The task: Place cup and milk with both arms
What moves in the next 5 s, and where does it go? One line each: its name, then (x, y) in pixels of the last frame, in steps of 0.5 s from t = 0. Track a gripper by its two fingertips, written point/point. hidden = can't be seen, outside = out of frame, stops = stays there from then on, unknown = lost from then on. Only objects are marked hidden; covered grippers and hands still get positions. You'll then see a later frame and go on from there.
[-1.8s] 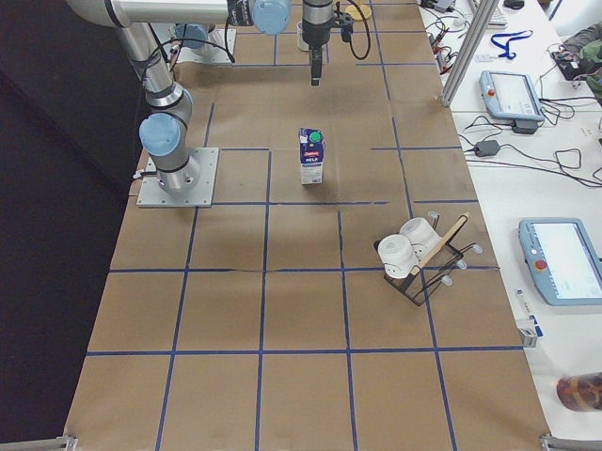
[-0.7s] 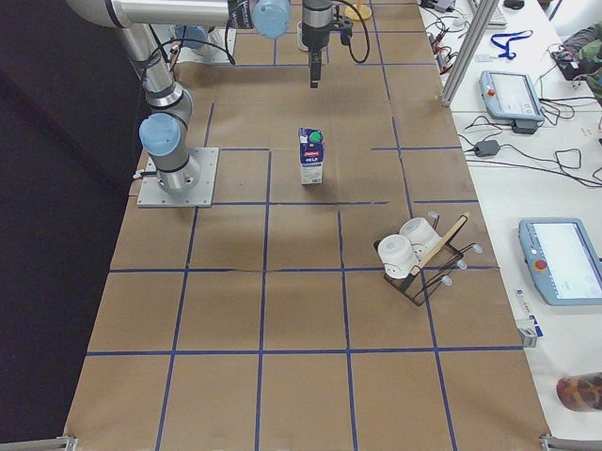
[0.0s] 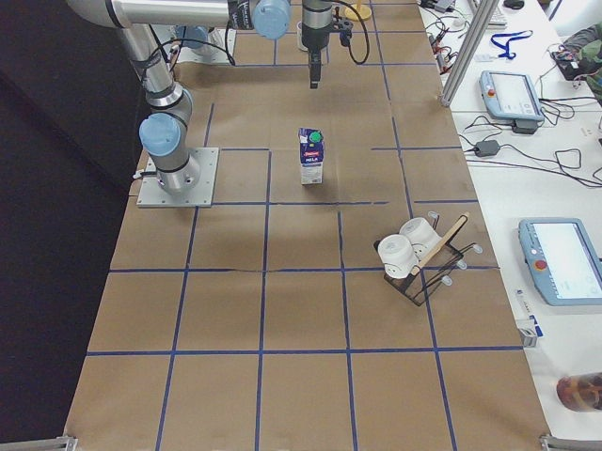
white mug: (309, 37) (309, 37) (309, 37) (309, 37) (309, 37) (309, 37) (309, 37) (309, 37) hidden hidden (352, 53)
robot's left gripper: outside outside outside outside outside/(311, 10) (311, 11)/(311, 21) (309, 17)/(310, 27) (308, 26)/(308, 31) (311, 24)/(311, 24) (333, 22)/(333, 22) (353, 45)/(353, 46)

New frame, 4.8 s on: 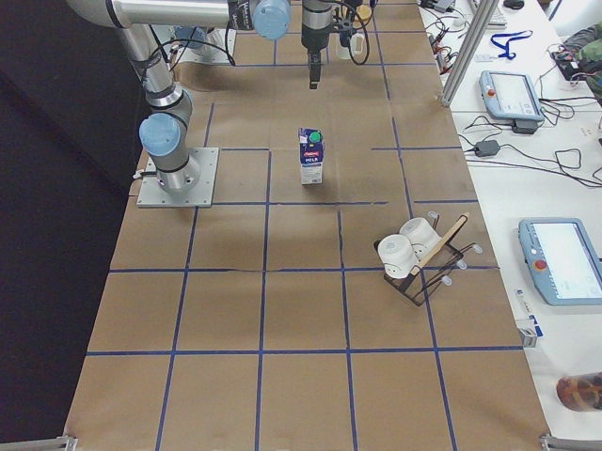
white mug: (348, 45) (359, 66) (367, 82) stops
robot's left gripper: (347, 35)/(347, 35) (363, 62)/(363, 62) (367, 72)/(367, 72) (366, 75)/(366, 76) (366, 75)/(365, 76) (364, 69)/(362, 76) (358, 33)/(356, 44) outside/(325, 3) outside outside outside
robot's right gripper: (312, 70)/(313, 89) (312, 70)/(313, 89) (312, 70)/(313, 89) (312, 75)/(313, 94) (310, 90)/(313, 110) (309, 106)/(314, 127) (309, 117)/(314, 138) (309, 121)/(312, 141) (307, 127)/(310, 147) (310, 128)/(314, 147) (312, 131)/(314, 146)

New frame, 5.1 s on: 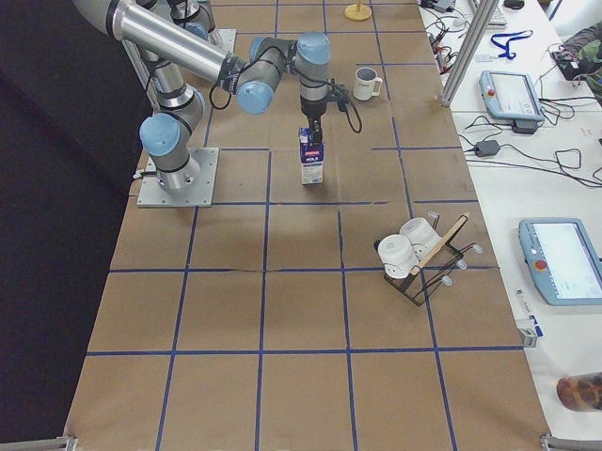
blue and white milk carton: (311, 156) (312, 156) (313, 156) (322, 150) (338, 138) (349, 125) (358, 111) (367, 96) (369, 89) stops
robot's right gripper: (312, 132)/(314, 146) (312, 132)/(314, 146) (313, 135)/(314, 145) (320, 129)/(322, 139) (337, 117)/(339, 127) (367, 90)/(368, 99) (378, 68)/(378, 76) (379, 69)/(379, 76) (375, 70)/(376, 77) (376, 64)/(377, 76) (377, 57)/(378, 73)

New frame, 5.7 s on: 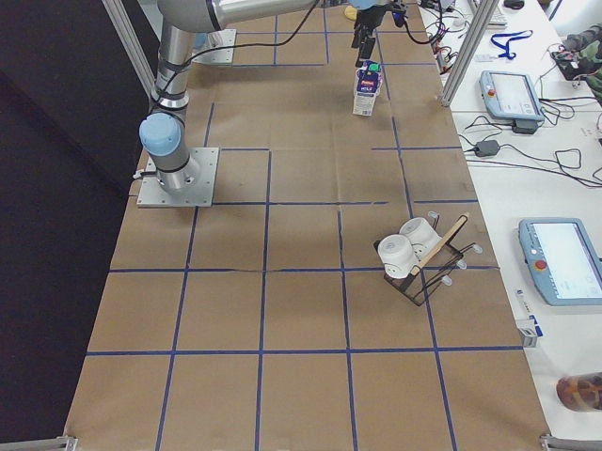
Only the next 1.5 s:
robot's right gripper: (355, 51)/(358, 68) (324, 65)/(324, 83) stops

